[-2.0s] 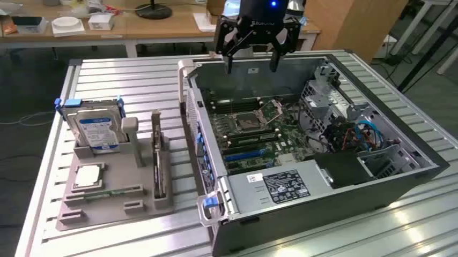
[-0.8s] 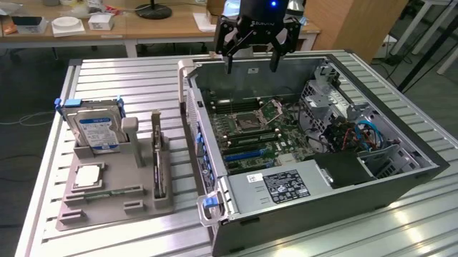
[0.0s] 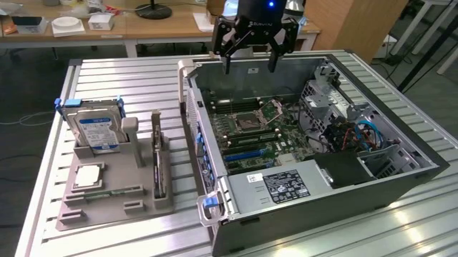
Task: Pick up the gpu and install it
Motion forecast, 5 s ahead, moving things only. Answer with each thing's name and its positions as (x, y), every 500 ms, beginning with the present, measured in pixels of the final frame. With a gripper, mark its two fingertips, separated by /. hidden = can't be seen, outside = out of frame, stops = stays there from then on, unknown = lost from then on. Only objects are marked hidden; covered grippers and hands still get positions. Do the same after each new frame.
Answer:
gripper: (268, 70)/(228, 71) (262, 71)/(221, 72) (256, 71)/(214, 73) (256, 71)/(214, 73) (256, 71)/(214, 73) (255, 72)/(215, 73) (250, 74)/(220, 76) (246, 76)/(224, 77) (242, 77)/(227, 78) (233, 79)/(220, 79) (223, 82)/(208, 82)

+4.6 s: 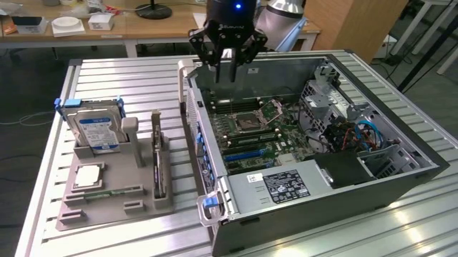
gripper: (231, 79)/(217, 80) (220, 82)/(206, 83) (209, 86)/(195, 86) (200, 88)/(185, 89) (193, 90)/(179, 91) (193, 94)/(178, 95) (190, 98)/(174, 99) (184, 101)/(169, 103) (179, 105)/(163, 106) (175, 108)/(159, 110) (169, 112)/(153, 113)

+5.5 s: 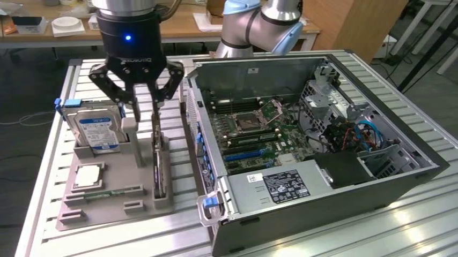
gripper: (157, 117)/(140, 118) (153, 118)/(136, 120) (153, 118)/(136, 120) (153, 118)/(136, 120) (154, 120)/(137, 121) (154, 123)/(138, 125) (156, 126)/(137, 128) (157, 130)/(137, 131) (159, 134)/(139, 136) (162, 140)/(142, 142) (165, 144)/(145, 146)

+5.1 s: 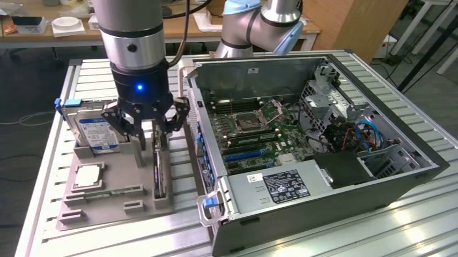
gripper: (165, 145)/(145, 147) (165, 144)/(145, 146) (166, 153)/(146, 155) (166, 158)/(147, 160) (167, 162)/(148, 165) (167, 166)/(148, 168) stops

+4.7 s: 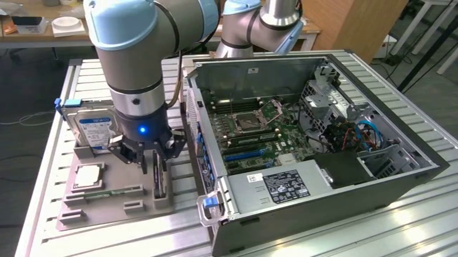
graphics card: (158, 160) (157, 160) (156, 160) (155, 160) (154, 156) (152, 152) (151, 147) (149, 140) (148, 132) (147, 124) (147, 120)
gripper: (164, 168)/(146, 170) (164, 168)/(147, 170) (160, 169)/(151, 170) (160, 169)/(151, 170) (159, 166)/(150, 167) (158, 160)/(149, 161) (157, 153)/(148, 154) (155, 145)/(146, 146) (154, 137)/(144, 138) (153, 130)/(143, 131) (152, 124)/(142, 125)

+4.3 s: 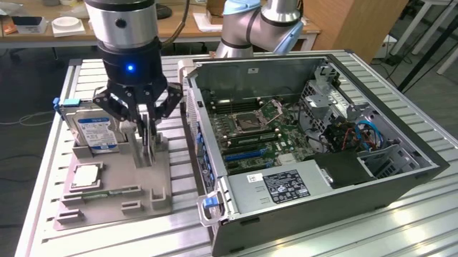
graphics card: (147, 126) (147, 122) (146, 117) (146, 112) (145, 107) (144, 101) (142, 95) (141, 89) (147, 87) (158, 86) (173, 85)
gripper: (153, 132)/(144, 133) (152, 127)/(143, 128) (151, 120)/(141, 121) (151, 115)/(141, 115) (151, 109)/(140, 110) (150, 103)/(140, 104) (149, 97)/(139, 97) (148, 90)/(138, 91) (150, 89)/(139, 89) (164, 88)/(154, 88) (178, 87)/(168, 87)

